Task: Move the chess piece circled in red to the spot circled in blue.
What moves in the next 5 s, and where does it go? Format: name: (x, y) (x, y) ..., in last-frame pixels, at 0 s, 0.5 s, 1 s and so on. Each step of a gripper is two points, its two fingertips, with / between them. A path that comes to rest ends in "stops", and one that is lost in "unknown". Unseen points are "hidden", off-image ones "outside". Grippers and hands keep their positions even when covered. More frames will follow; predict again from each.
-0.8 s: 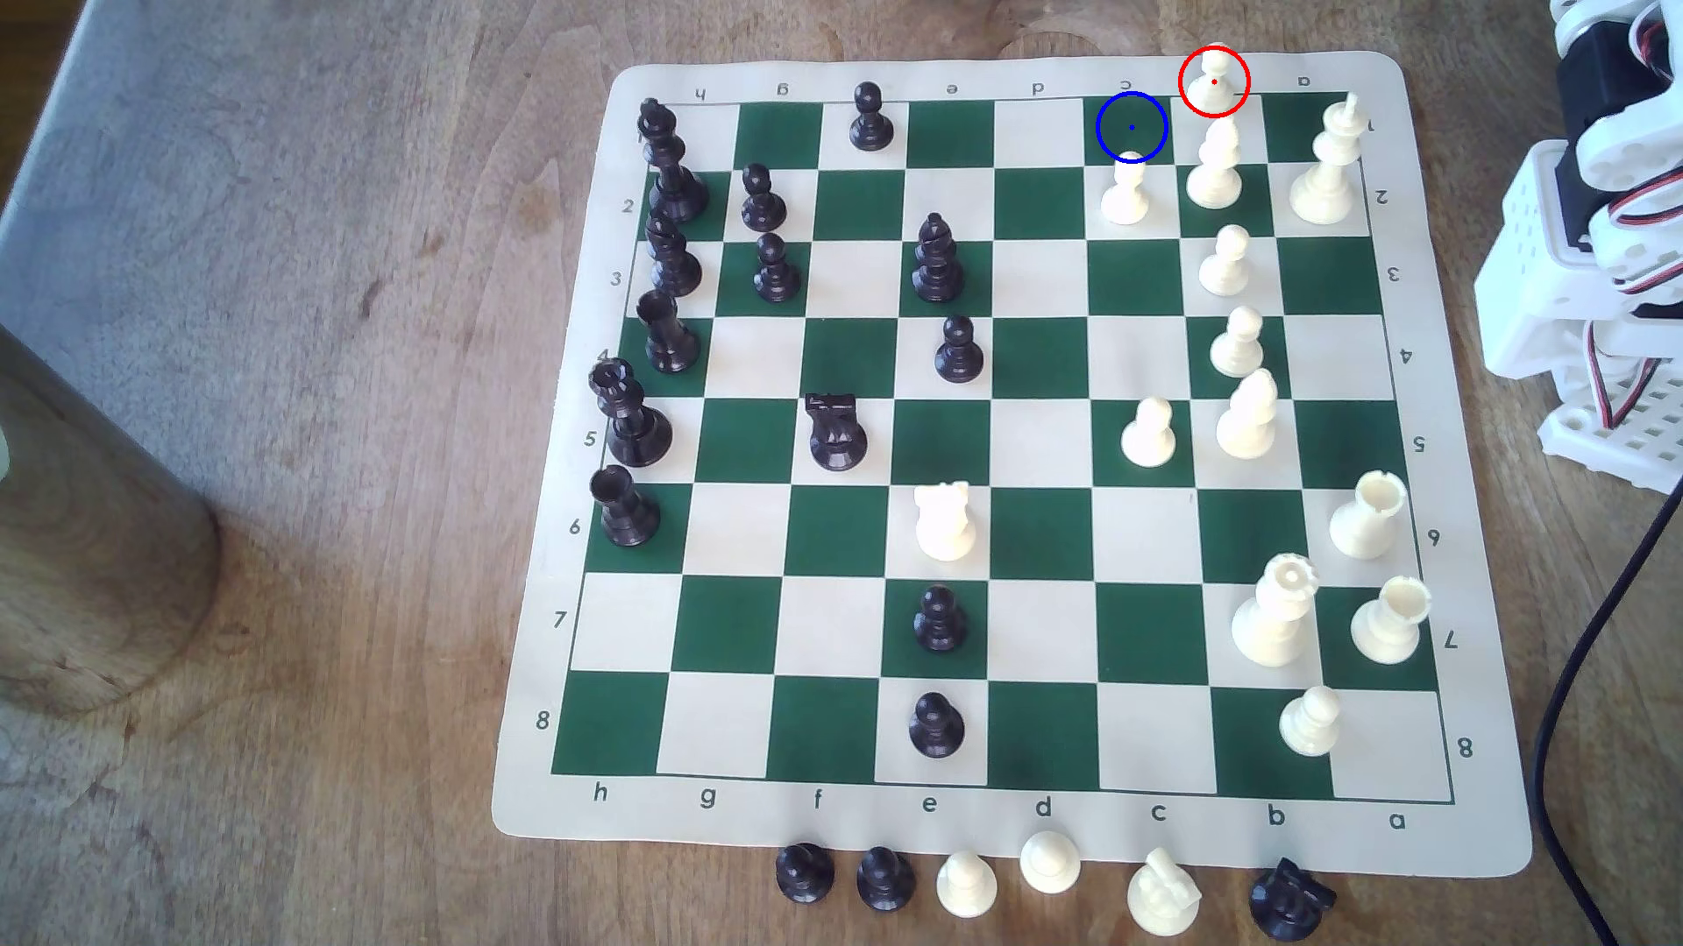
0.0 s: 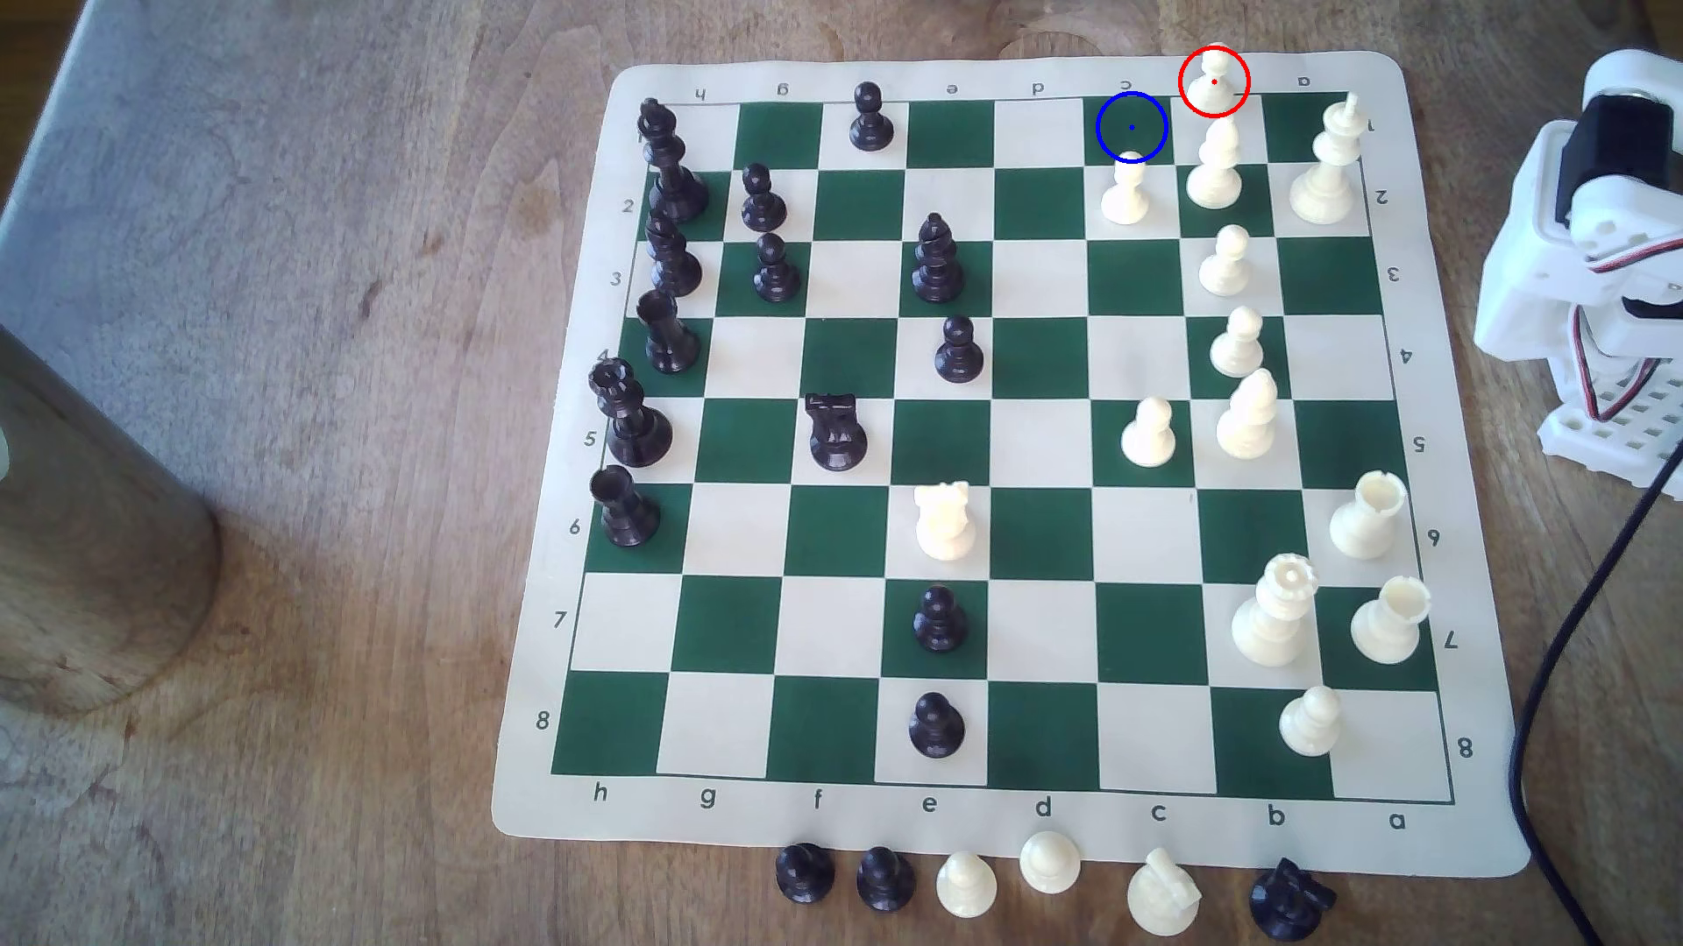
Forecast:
white pawn: (1215, 79) (1215, 79) (1215, 79) (1215, 79) (1215, 79) (1215, 79) (1213, 79) (1206, 74) (1191, 72) (1152, 88) (1126, 99)
gripper: outside outside outside/(1264, 1) (1248, 42)/(1224, 57) (1227, 48)/(1204, 62) (1215, 48)/(1195, 61) (1211, 49)/(1195, 59) (1209, 55)/(1199, 62) (1179, 52)/(1169, 59) (1128, 54)/(1118, 61) (1111, 76)/(1102, 84)

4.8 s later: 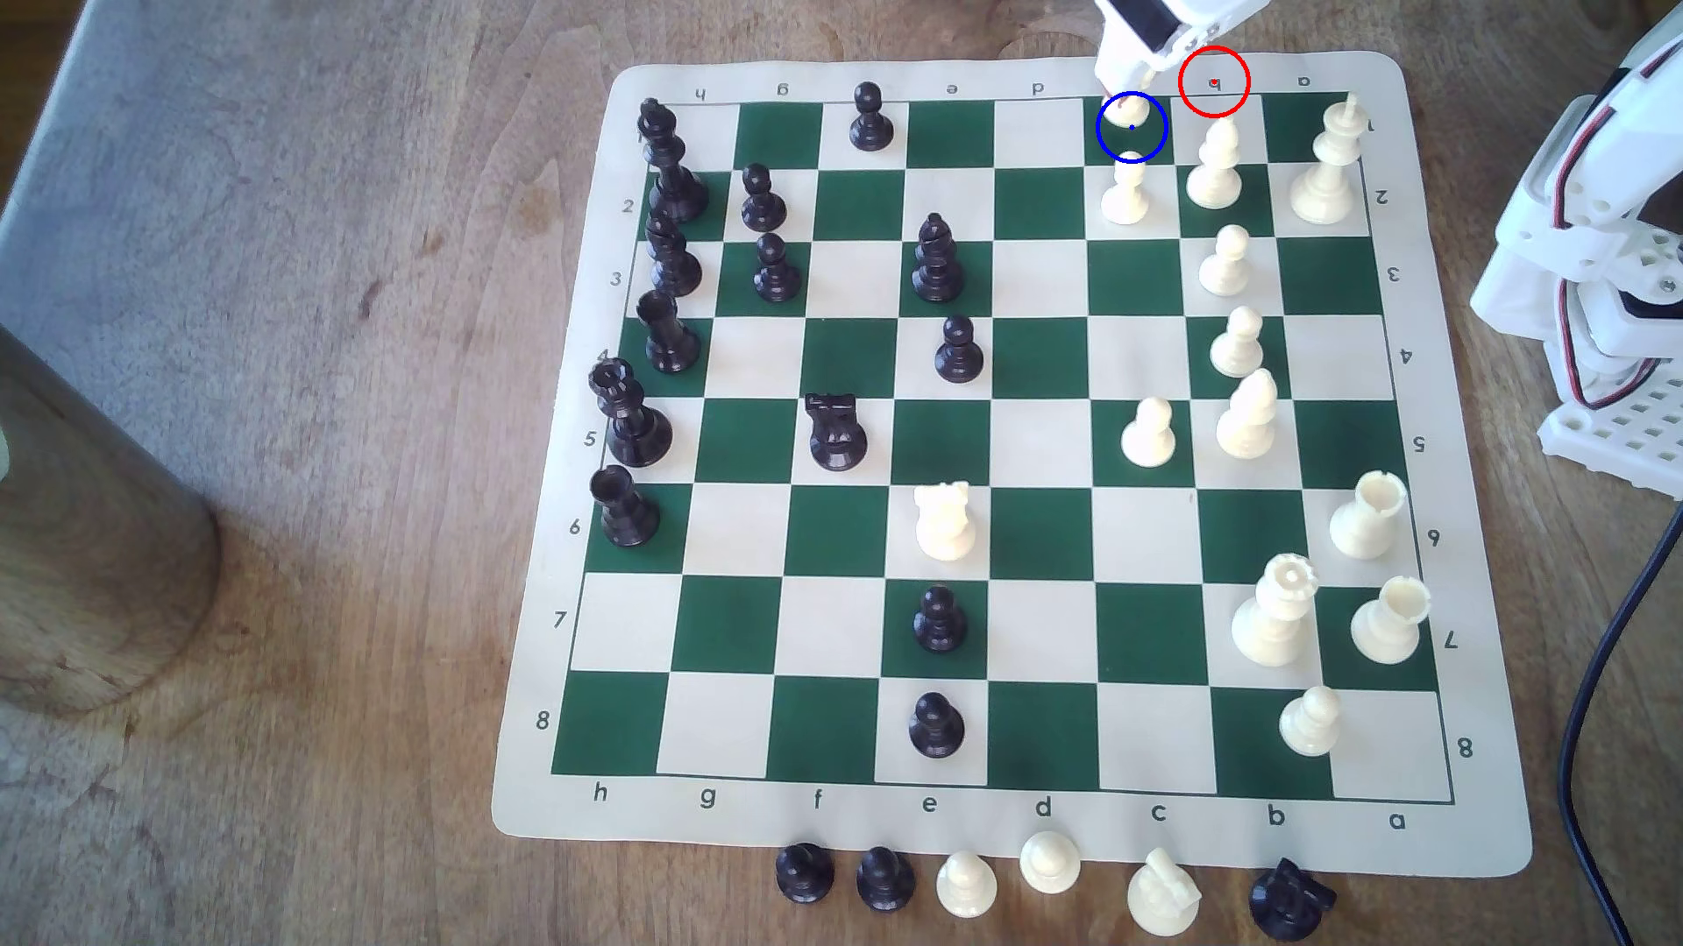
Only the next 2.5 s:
gripper: (1121, 70)/(1112, 78) (1113, 78)/(1104, 86) (1115, 82)/(1107, 90) (1126, 98)/(1118, 107) (1140, 89)/(1114, 115) (1160, 54)/(1124, 79)

